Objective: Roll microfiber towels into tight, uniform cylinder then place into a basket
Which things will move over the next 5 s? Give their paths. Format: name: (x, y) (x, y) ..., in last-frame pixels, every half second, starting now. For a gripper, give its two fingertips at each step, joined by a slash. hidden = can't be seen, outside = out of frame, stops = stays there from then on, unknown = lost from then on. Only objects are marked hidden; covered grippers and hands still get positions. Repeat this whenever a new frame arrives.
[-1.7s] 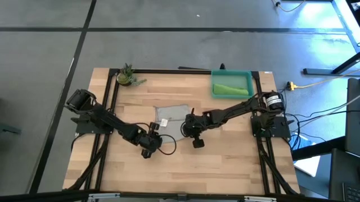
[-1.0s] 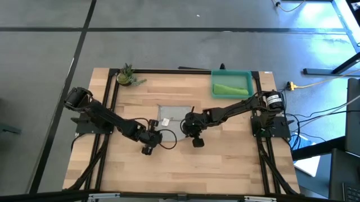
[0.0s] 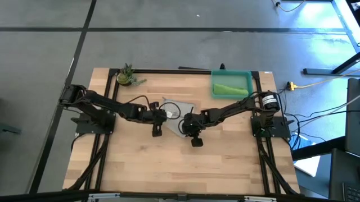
gray microfiber towel: (177, 118) (179, 117) (178, 116) (177, 114) (176, 112) (175, 111) stops
robot's left gripper: (165, 121)/(165, 121) (168, 113)/(168, 113) (168, 114)/(168, 114) (166, 117)/(166, 117) (166, 117)/(166, 117) (166, 112)/(166, 112) (162, 114)/(162, 114) (160, 115)/(160, 115) (158, 112)/(158, 112) stops
robot's right gripper: (186, 136)/(186, 135) (186, 136)/(186, 136) (186, 135)/(185, 135) (183, 125)/(183, 125) (187, 114)/(187, 114) (189, 114)/(189, 114) (183, 113)/(183, 112) (184, 113)/(184, 112) (184, 113)/(184, 112) (184, 115)/(184, 111) (182, 109)/(183, 103)

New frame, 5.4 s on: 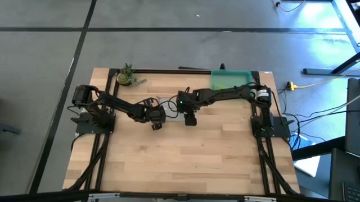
robot's left gripper: (159, 112)/(159, 112) (159, 112)/(159, 112) (158, 111)/(159, 113) (158, 107)/(159, 109) (159, 119)/(159, 121) (160, 120)/(159, 123) (160, 121)/(160, 122) (161, 121)/(161, 123) (161, 118)/(161, 121) stops

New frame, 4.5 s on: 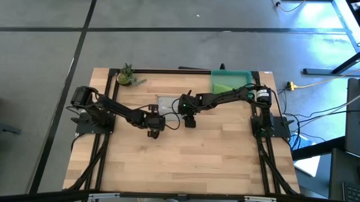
gray microfiber towel: (173, 109) (173, 108) (174, 107) (175, 106) (177, 105) (179, 104) (180, 103) stops
robot's left gripper: (159, 118)/(159, 121) (159, 119)/(159, 119) (161, 119)/(161, 119) (161, 113)/(161, 113) (163, 105)/(163, 105) (167, 96)/(167, 96) (171, 93)/(171, 93) (175, 92)/(175, 92) (175, 92)/(175, 92) (172, 95)/(172, 95) (170, 102)/(170, 102)
robot's right gripper: (183, 118)/(183, 112) (183, 118)/(183, 112) (183, 118)/(183, 112) (183, 118)/(183, 112) (183, 118)/(183, 112) (183, 118)/(183, 112) (183, 118)/(183, 112) (184, 118)/(183, 112) (184, 118)/(183, 112) (187, 116)/(187, 110) (188, 125)/(188, 119)

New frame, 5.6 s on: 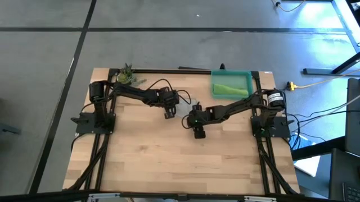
robot's right gripper: (191, 125)/(191, 119) (189, 115)/(190, 109) (190, 121)/(190, 114) (191, 118)/(191, 111) (191, 115)/(192, 109) (190, 115)/(190, 114) (187, 118)/(187, 118) (189, 110)/(189, 109) stops

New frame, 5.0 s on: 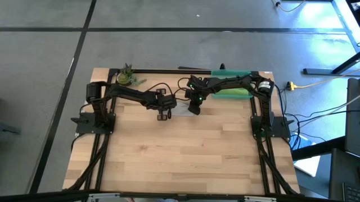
robot's right gripper: (190, 109)/(190, 109) (190, 110)/(190, 109) (189, 108)/(189, 107) (188, 109)/(189, 106) (189, 103)/(190, 99) (186, 107)/(186, 103) stops

